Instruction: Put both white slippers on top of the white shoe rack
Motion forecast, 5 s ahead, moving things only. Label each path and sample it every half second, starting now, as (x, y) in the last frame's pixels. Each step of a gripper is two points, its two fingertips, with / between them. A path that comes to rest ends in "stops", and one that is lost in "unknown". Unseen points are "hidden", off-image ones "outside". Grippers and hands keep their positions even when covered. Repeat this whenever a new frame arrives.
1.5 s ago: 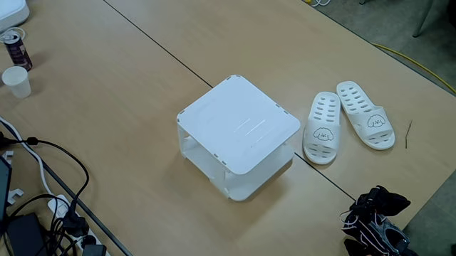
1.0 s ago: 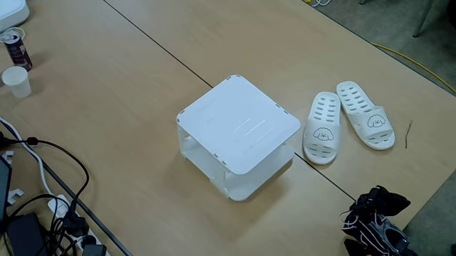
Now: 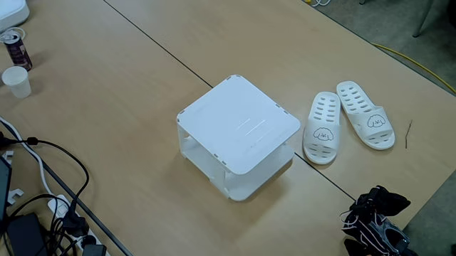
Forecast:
white slipper with dog print: (322, 128) (322, 128) (322, 128) (322, 128) (322, 128) (322, 128) (322, 128) (322, 128) (323, 127) (324, 107) (312, 77)
gripper: (407, 197)/(406, 197) (407, 197)/(406, 197) (394, 183)/(393, 183) (368, 146)/(367, 146) (345, 87)/(345, 87) (332, 112)/(331, 116) (314, 136)/(313, 143) (323, 138)/(320, 147) (324, 129)/(321, 137) (326, 118)/(326, 118) (323, 74)/(322, 75)

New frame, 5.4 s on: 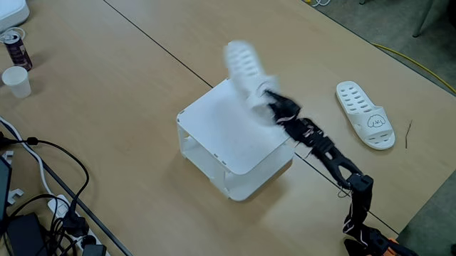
white slipper with dog print: (253, 82) (217, 132) (219, 133) (221, 135) (223, 135) stops
gripper: (267, 92)/(267, 92) (235, 133)/(234, 134) (236, 135)/(236, 136) (238, 136)/(238, 137) (240, 136)/(239, 141) (243, 130)/(243, 137) (244, 129)/(244, 136) (255, 133)/(255, 140) (317, 101)/(314, 107) (382, 133)/(378, 139) (381, 134)/(375, 142)

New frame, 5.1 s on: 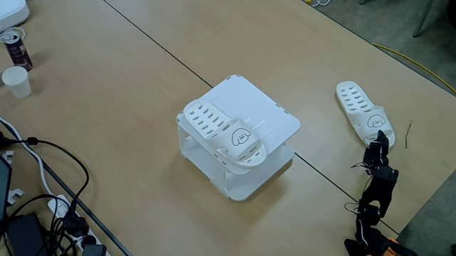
white slipper with dog print: (366, 116) (366, 116) (362, 114) (337, 99) (311, 84) (278, 90) (267, 96) (259, 102) (256, 100) (254, 107) (252, 109)
gripper: (381, 131)/(376, 139) (381, 123)/(376, 130) (382, 119)/(382, 119) (353, 99)/(353, 100) (334, 82)/(334, 82) (297, 93)/(297, 94) (292, 96)/(291, 97) (288, 99)/(288, 99) (286, 96)/(285, 96) (285, 95)/(282, 103) (280, 103)/(277, 111)

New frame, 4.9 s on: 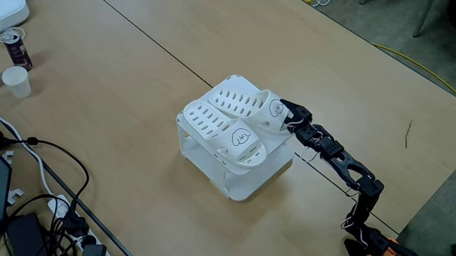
gripper: (281, 101)/(278, 109) (271, 109)/(269, 117) (274, 113)/(271, 121) (293, 115)/(289, 123) (310, 134)/(309, 134) (355, 152)/(354, 152) (392, 182)/(392, 181) (407, 197)/(406, 197) stops

